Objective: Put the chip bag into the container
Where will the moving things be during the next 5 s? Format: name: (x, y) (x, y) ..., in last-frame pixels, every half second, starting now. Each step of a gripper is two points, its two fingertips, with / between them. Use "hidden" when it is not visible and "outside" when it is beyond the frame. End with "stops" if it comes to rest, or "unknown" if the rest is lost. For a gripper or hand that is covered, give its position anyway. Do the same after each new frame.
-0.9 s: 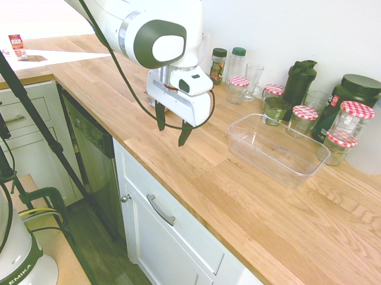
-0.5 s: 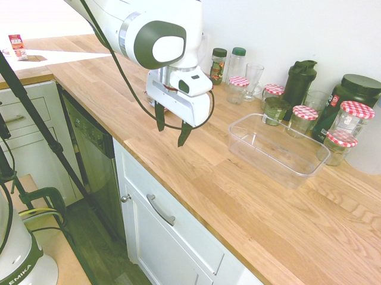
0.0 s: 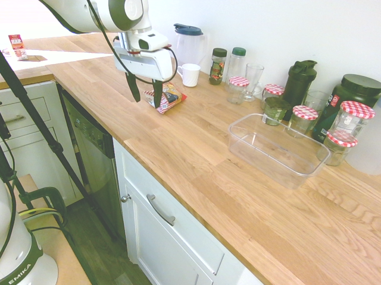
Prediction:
red and white chip bag: (166, 97) (166, 97) (166, 97) (166, 97) (166, 97) (165, 94) (163, 87) (175, 69) (221, 50) (263, 72) (274, 110)
gripper: (160, 109)/(142, 102) (155, 97)/(137, 96) (152, 88)/(135, 91) (157, 93)/(141, 98) (159, 95)/(146, 99) (157, 99)/(151, 101) (155, 99)/(154, 99) (167, 73)/(167, 73) (216, 48)/(216, 48) (274, 82)/(274, 82) (283, 118)/(283, 118)

